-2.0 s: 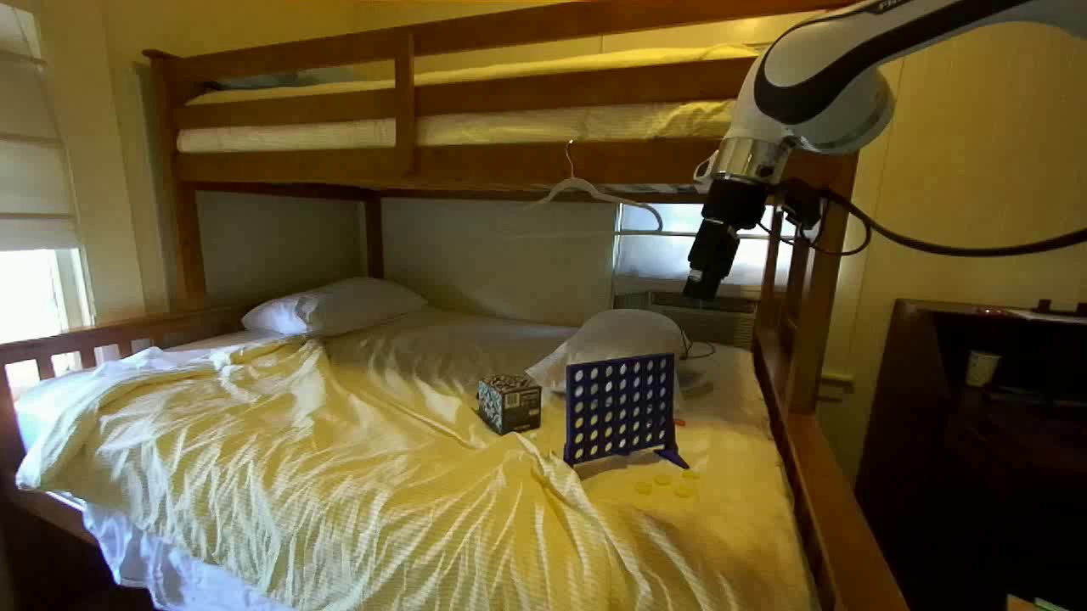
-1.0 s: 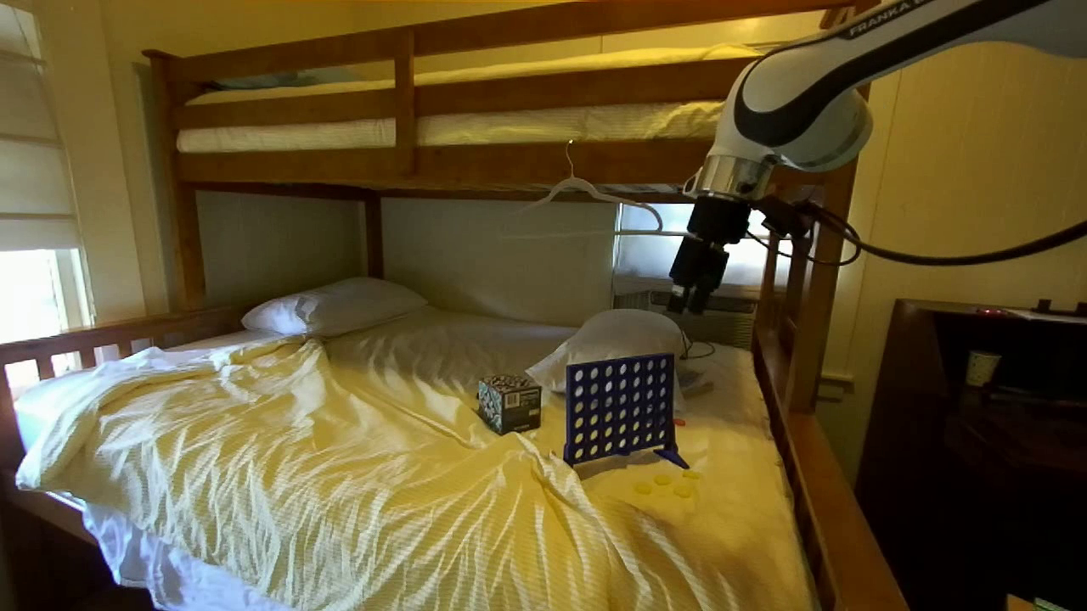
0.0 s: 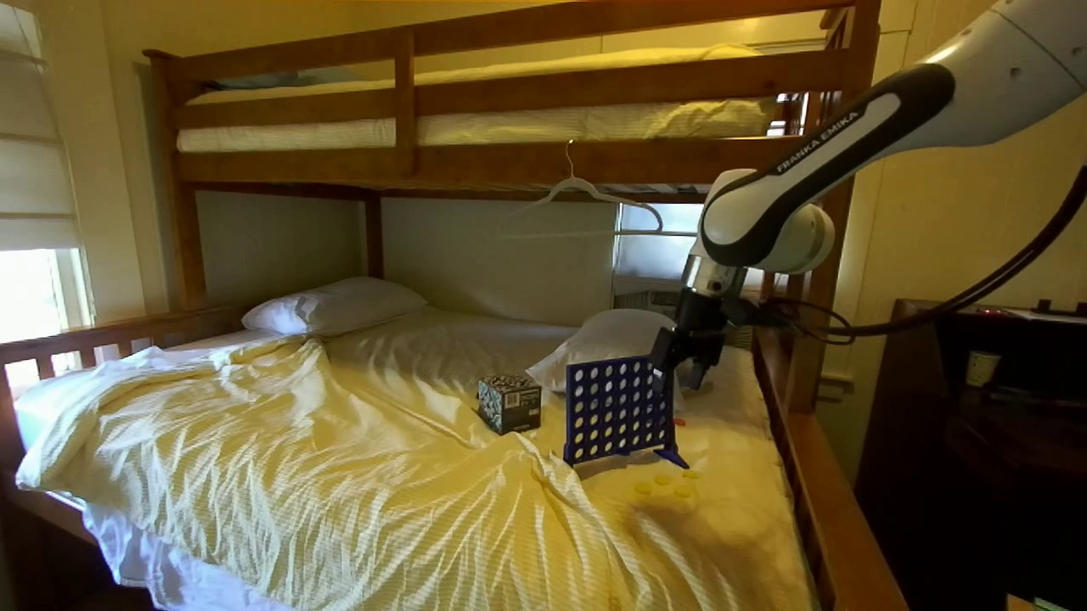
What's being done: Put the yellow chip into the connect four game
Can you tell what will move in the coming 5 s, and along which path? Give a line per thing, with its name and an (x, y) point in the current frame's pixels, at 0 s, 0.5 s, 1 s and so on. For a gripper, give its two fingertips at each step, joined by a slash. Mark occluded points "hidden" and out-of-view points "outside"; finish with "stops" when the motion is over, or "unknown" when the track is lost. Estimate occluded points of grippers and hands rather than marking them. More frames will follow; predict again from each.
gripper: (692, 387)/(659, 392) (686, 417)/(652, 421) (680, 426)/(647, 430) (680, 428)/(646, 432) (674, 455)/(639, 460) (669, 467)/(633, 475) (664, 471)/(630, 482) (658, 475)/(626, 488) (650, 484)/(627, 494) stops

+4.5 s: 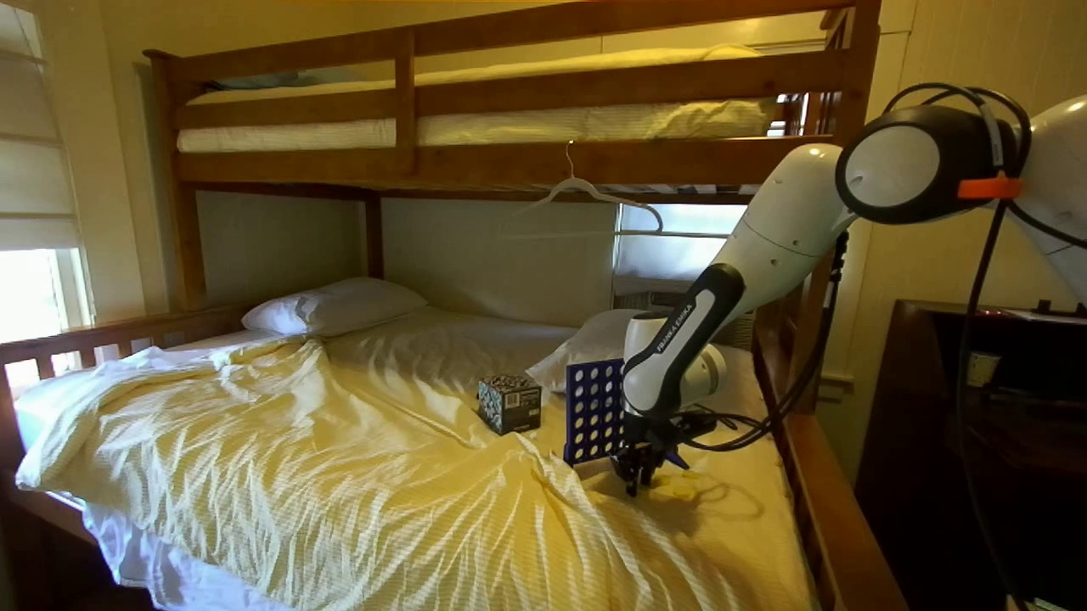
yellow chip: (640, 491) (642, 489) (644, 488) (649, 476) (661, 441) (672, 407) (678, 386) (680, 377) (681, 368) (680, 361) (679, 355)
gripper: (644, 487)/(632, 492) (643, 484)/(631, 490) (642, 486)/(630, 493) (655, 479)/(643, 485) (674, 448)/(661, 452) (678, 402)/(664, 405) (680, 374)/(666, 377) (681, 368)/(666, 369) (681, 364)/(666, 364) (684, 352)/(670, 351) (683, 346)/(669, 345)

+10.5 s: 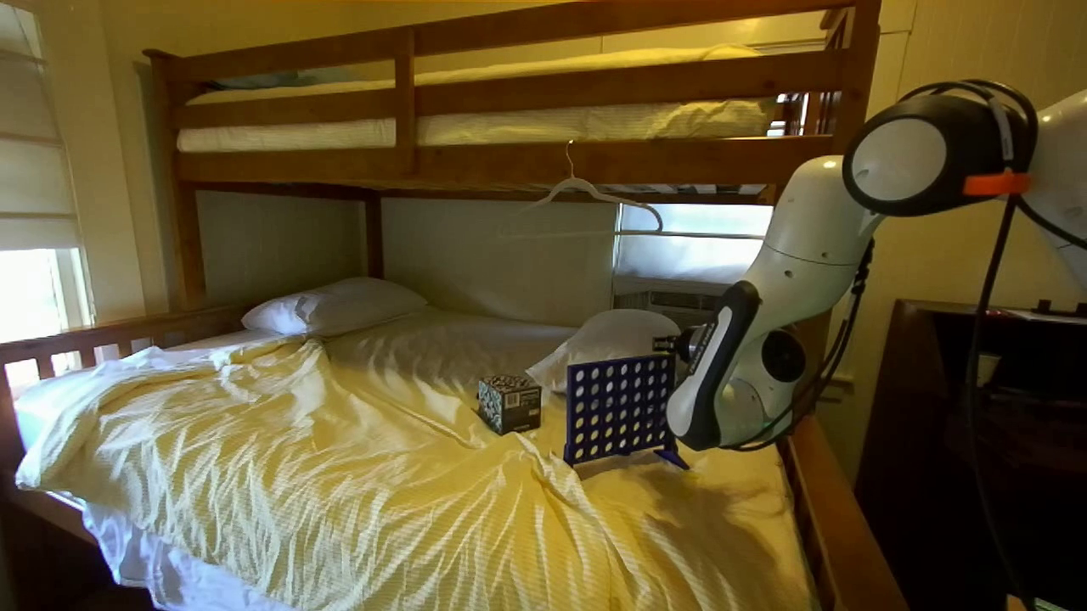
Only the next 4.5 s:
yellow chip: (662, 353) (661, 356) (661, 358) (659, 407) (657, 434) stops
gripper: (667, 343)/(654, 342) (666, 345)/(652, 345) (667, 348)/(654, 348) (672, 347)/(651, 347) (681, 336)/(644, 337) (689, 317)/(650, 318) (694, 316)/(655, 322) (698, 329)/(659, 337) (701, 344)/(664, 352) (699, 358)/(662, 367)

